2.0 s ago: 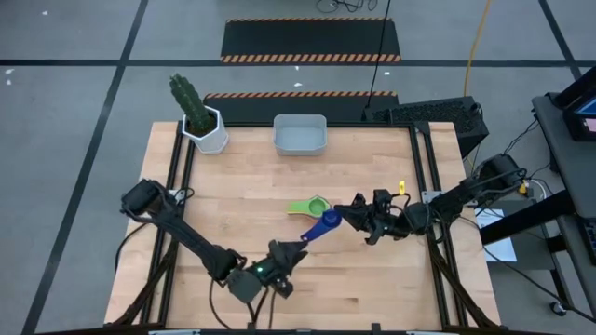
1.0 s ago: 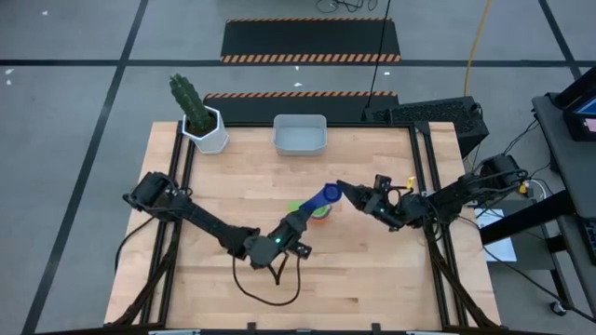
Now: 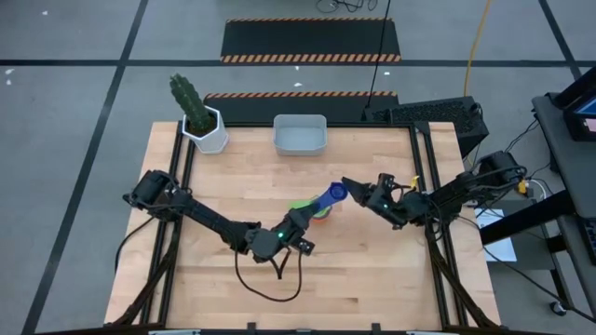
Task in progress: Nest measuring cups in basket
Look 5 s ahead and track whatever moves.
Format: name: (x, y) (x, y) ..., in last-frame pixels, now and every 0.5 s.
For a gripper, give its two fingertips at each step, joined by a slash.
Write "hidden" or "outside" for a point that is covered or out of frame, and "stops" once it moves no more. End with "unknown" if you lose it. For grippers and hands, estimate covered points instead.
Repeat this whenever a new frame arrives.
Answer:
dark blue measuring cup: (329, 197) (328, 202) (330, 206) (317, 211) (304, 217) (301, 214) (306, 202) (310, 201) (310, 204) stops
robot's left gripper: (320, 205)/(320, 206) (320, 207)/(320, 207) (319, 209)/(319, 209) (291, 214)/(291, 215) (291, 213)/(291, 214) (291, 209)/(291, 209) (297, 200)/(297, 200) (302, 198)/(302, 198) (302, 198)/(300, 203) (302, 206)/(297, 216) (299, 204)/(293, 217)
robot's right gripper: (343, 180)/(342, 180) (344, 178)/(343, 178) (362, 174)/(362, 174) (360, 179)/(360, 177) (362, 174)/(362, 172) (362, 170)/(363, 168) (363, 166)/(364, 164) stops

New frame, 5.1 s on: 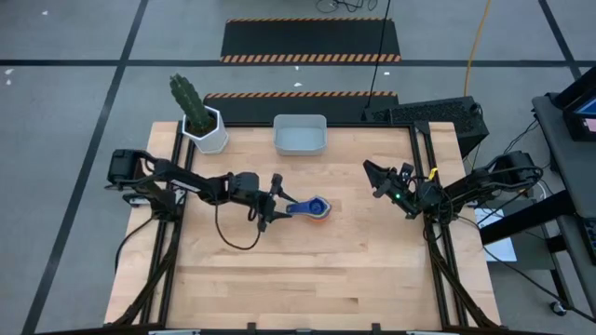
robot's right gripper: (363, 163)/(365, 162) (361, 168)/(362, 166) (358, 173)/(359, 170) (346, 177)/(348, 173) (340, 178)/(340, 177) stops

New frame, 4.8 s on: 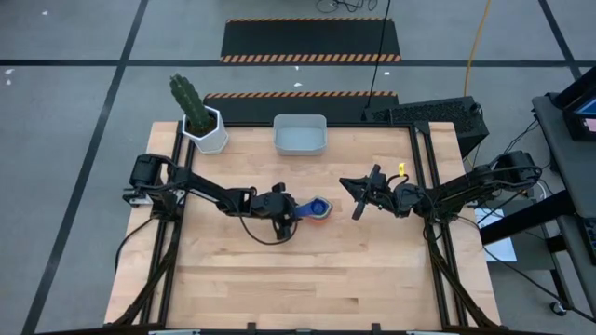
dark blue measuring cup: (309, 208) (310, 210) (309, 210) (309, 210) (308, 208) (309, 207) (310, 211) (318, 201) (325, 190) stops
green measuring cup: (311, 207) (311, 209) (311, 209) (310, 209) (310, 209) (311, 209) (310, 212) (310, 205) (309, 197) stops
yellow measuring cup: (312, 208) (312, 210) (312, 210) (311, 210) (311, 210) (312, 210) (310, 213) (313, 210) (318, 208) (325, 212) (325, 212)
light blue measuring cup: (312, 209) (312, 211) (312, 211) (311, 211) (311, 211) (312, 212) (310, 214) (310, 215) (310, 216) (308, 224) (297, 236)
orange measuring cup: (314, 213) (314, 214) (313, 214) (313, 215) (313, 215) (313, 216) (311, 222) (311, 223) (312, 225) (308, 232) (293, 232)
robot's right gripper: (339, 180)/(339, 180) (339, 180)/(339, 180) (340, 180)/(340, 180) (340, 179)/(340, 179) (340, 179)/(340, 179) (340, 179)/(340, 179) (340, 179)/(340, 179) (339, 180)/(339, 180) (330, 184)/(330, 184) (326, 194)/(326, 194) (328, 194)/(328, 194)

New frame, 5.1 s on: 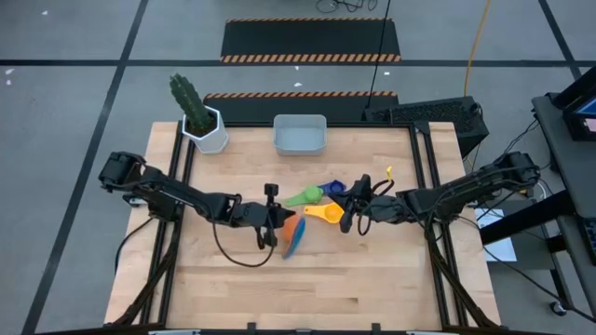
light blue measuring cup: (294, 238) (293, 239) (294, 239) (295, 238) (295, 238) (295, 237) (294, 238) (292, 239) (291, 248) (286, 286) (282, 262)
orange measuring cup: (291, 232) (290, 233) (290, 232) (290, 231) (290, 231) (289, 231) (289, 232) (288, 233) (288, 241) (287, 276) (282, 259)
robot's left gripper: (296, 213)/(296, 213) (291, 220)/(291, 220) (282, 252)/(283, 258) (291, 278)/(293, 289) (281, 265)/(287, 274) (276, 247)/(289, 260) (278, 241)/(289, 253) (281, 244)/(282, 246) (282, 257)/(283, 259) (269, 291)/(269, 293) (266, 269)/(266, 271)
robot's right gripper: (329, 194)/(329, 194) (330, 196)/(330, 196) (330, 213)/(330, 213) (330, 228)/(330, 228) (332, 231)/(332, 231) (332, 230)/(332, 230) (330, 220)/(330, 220) (330, 215)/(330, 215) (329, 218)/(329, 218) (329, 236)/(329, 236) (331, 238)/(331, 238)

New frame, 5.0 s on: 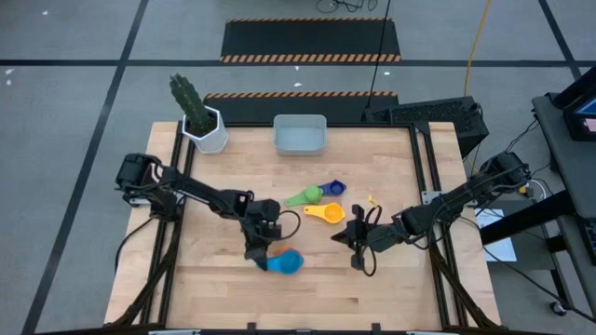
light blue measuring cup: (282, 262) (282, 258) (277, 239) (276, 237) (274, 234) (273, 232) (273, 231) (274, 228) (280, 226) stops
orange measuring cup: (282, 259) (281, 254) (278, 239) (278, 237) (277, 235) (276, 234) (276, 233) (278, 231) stops
robot's left gripper: (266, 269)/(266, 271) (266, 264)/(265, 266) (266, 255)/(265, 257) (262, 249)/(262, 256) (252, 230)/(254, 241) (258, 223)/(262, 238) (260, 234)/(265, 249) (261, 231)/(267, 246) (260, 224)/(266, 238) (258, 217)/(263, 233) (259, 215)/(263, 231)
robot's right gripper: (331, 238)/(331, 238) (331, 233)/(331, 233) (330, 229)/(330, 229) (330, 229)/(330, 229) (327, 222)/(328, 217) (313, 219)/(318, 204) (302, 217)/(305, 202) (303, 220)/(307, 205) (307, 224)/(311, 209) (314, 220)/(316, 205) (317, 217)/(320, 203)

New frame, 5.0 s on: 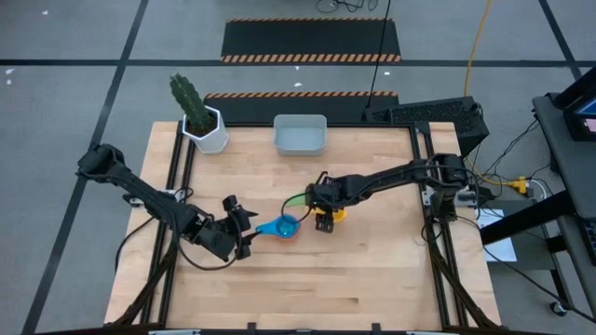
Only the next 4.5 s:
yellow measuring cup: (328, 213) (332, 214) (335, 217) (335, 218) (333, 220) (329, 222) (315, 222) (296, 222) (287, 224) (286, 225)
robot's left gripper: (259, 215)/(263, 231) (259, 215)/(264, 231) (260, 213)/(264, 229) (260, 213)/(264, 229) (260, 213)/(265, 229) (261, 214)/(265, 230) (261, 214)/(265, 230) (251, 208)/(256, 224) (239, 204)/(246, 219) (239, 205)/(245, 219)
robot's right gripper: (317, 217)/(320, 203) (321, 216)/(323, 207) (321, 219)/(323, 211) (322, 221)/(323, 213) (318, 222)/(319, 214) (312, 226)/(313, 218) (301, 224)/(303, 216) (278, 223)/(280, 214) (265, 229)/(266, 220) (267, 230)/(268, 220)

